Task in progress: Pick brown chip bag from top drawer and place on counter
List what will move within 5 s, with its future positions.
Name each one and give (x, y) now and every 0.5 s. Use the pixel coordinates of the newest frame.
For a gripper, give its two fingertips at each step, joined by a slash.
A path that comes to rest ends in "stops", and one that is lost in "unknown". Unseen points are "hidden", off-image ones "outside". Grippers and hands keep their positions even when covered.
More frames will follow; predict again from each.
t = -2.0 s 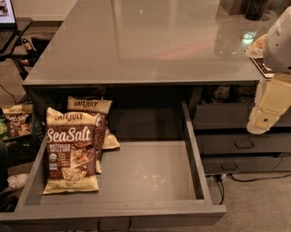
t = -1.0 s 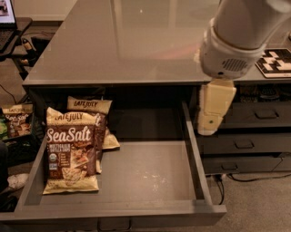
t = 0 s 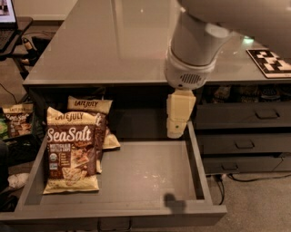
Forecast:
robot gripper: (174, 136)/(169, 68) (157, 138)/(153, 75) (140, 142)/(138, 81) (122, 145)/(121, 87) (111, 146)/(112, 90) (100, 147)/(102, 93) (88, 150)/(91, 97) (82, 149)/(85, 98) (79, 149)/(83, 99) (78, 150)/(83, 100) (77, 151)/(82, 102)

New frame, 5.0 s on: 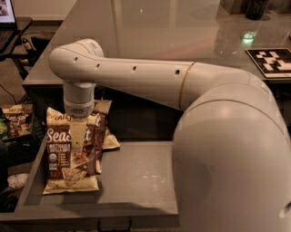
brown chip bag: (71, 152) (71, 152) (71, 155) (71, 158) (73, 155) (75, 153) (80, 147) (83, 141) (86, 135) (86, 130) (89, 110)
robot gripper: (77, 151)/(82, 102) (78, 149)/(82, 108) (79, 140)/(81, 121) (80, 134)/(81, 128) (82, 133)/(83, 128) (84, 133)/(85, 127) (89, 130)/(90, 125) (90, 127)/(91, 122) (91, 123)/(92, 118) (91, 118)/(92, 113) (93, 95)/(93, 90)

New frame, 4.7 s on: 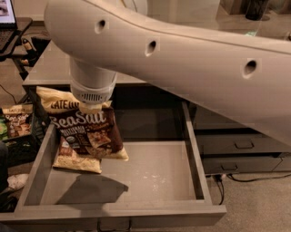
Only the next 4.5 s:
brown chip bag: (85, 125) (91, 102) (97, 83) (103, 66) (110, 49) (118, 39) (123, 32) (125, 28) (123, 27) (121, 27)
robot gripper: (90, 113)/(91, 108) (94, 87)/(94, 82) (100, 65)/(100, 60) (107, 46)/(107, 42) (114, 27)/(115, 23) (120, 16)/(121, 12) (124, 8)/(124, 5) (126, 4)/(127, 1) stops

